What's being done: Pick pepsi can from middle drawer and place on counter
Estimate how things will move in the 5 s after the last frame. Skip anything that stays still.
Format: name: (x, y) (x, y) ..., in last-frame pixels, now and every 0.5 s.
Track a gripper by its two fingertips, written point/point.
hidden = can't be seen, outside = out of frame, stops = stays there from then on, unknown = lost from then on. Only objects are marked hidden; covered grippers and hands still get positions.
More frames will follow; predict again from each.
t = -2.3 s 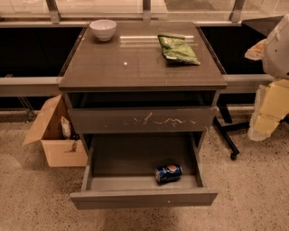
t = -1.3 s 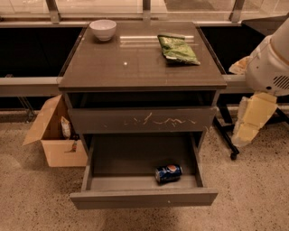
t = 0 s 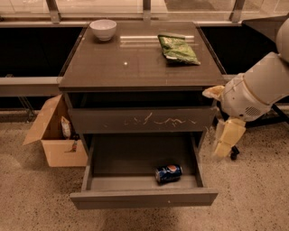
robot gripper: (203, 93)/(216, 158) (183, 108)/(198, 171) (168, 120)/(187, 178) (165, 126)/(184, 181) (166, 132)/(184, 184) (169, 138)/(188, 188) (171, 145)/(190, 193) (170, 146)/(188, 192) (168, 146)/(187, 191) (167, 145)/(185, 189) (166, 143)/(185, 185)

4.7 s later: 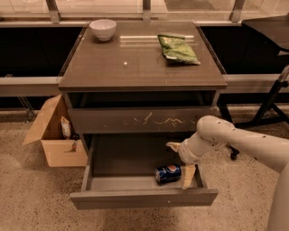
blue pepsi can: (168, 173) (168, 173) (168, 173) (168, 173) (168, 173) (167, 173) (164, 171) (166, 170) (172, 169) (177, 168) (177, 160)
robot gripper: (166, 144)/(184, 188) (166, 144)/(184, 184) (166, 147)/(181, 181) (164, 144)/(181, 182) (162, 148)/(177, 180) (161, 153)/(173, 180) (161, 162)/(167, 177) (163, 162)/(169, 177) (168, 160)/(175, 177) (173, 159)/(181, 177) (173, 150)/(181, 168)

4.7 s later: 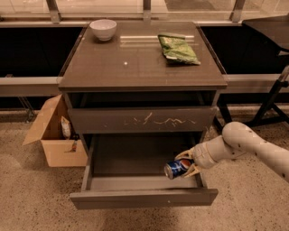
blue pepsi can: (179, 168) (176, 156) (173, 143) (172, 132) (171, 125) (171, 102) (167, 87) (162, 77) (154, 66) (144, 54) (135, 49)
robot gripper: (175, 158)/(183, 176) (172, 146)/(180, 164) (169, 134)/(177, 153) (166, 122)/(175, 141) (165, 115)/(175, 135) (164, 90)/(174, 113) (160, 75)/(171, 98) (155, 64)/(166, 88) (148, 53)/(156, 77) (141, 41)/(146, 66) (132, 37)/(137, 61)

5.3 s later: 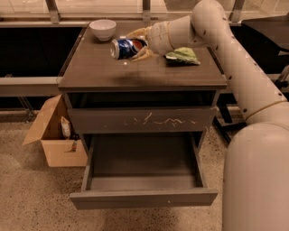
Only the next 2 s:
blue pepsi can: (129, 48) (128, 52) (126, 53) (124, 54) (121, 54)
robot gripper: (126, 36)/(131, 60) (125, 41)/(130, 63) (127, 38)/(132, 68) (130, 32)/(135, 74) (133, 25)/(139, 80)

